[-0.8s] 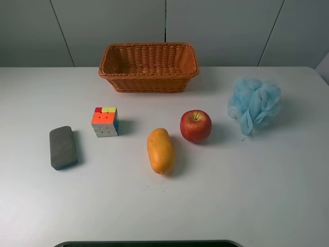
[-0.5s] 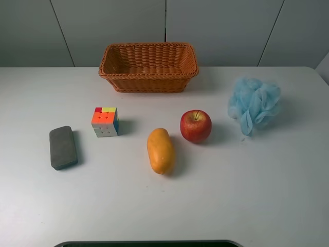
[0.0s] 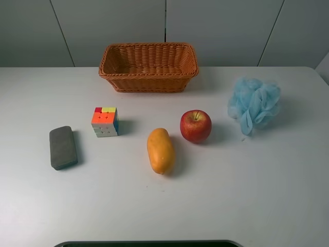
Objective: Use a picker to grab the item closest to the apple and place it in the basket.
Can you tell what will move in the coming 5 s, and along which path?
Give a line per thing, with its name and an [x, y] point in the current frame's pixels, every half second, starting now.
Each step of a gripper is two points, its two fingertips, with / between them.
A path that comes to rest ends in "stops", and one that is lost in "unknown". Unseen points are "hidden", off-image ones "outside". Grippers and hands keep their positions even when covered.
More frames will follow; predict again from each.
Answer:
yellow-orange mango: [161, 151] [161, 151] [161, 151] [161, 151] [161, 151] [161, 151] [161, 151] [158, 151] [157, 150] [155, 132] [146, 81]
black robot gripper: outside outside outside [67, 94]/[108, 96] [113, 120]/[152, 121] [138, 139]/[174, 138] [141, 153]/[176, 152] [143, 157]/[173, 156] [143, 158]/[171, 158] [141, 138]/[171, 138] [130, 84]/[165, 85]

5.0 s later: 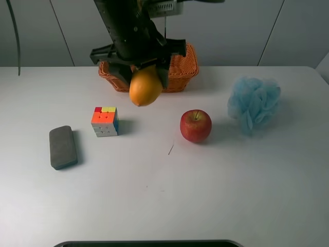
yellow-orange mango: [147, 84] [142, 44] [147, 47] [148, 58] [150, 64] [152, 67] stops
black robot gripper: [130, 87]/[166, 89] [128, 48]/[159, 48] [137, 48]/[161, 48] [139, 57]/[161, 57] [138, 58]/[162, 57] [137, 56]/[163, 53] outside outside outside outside outside

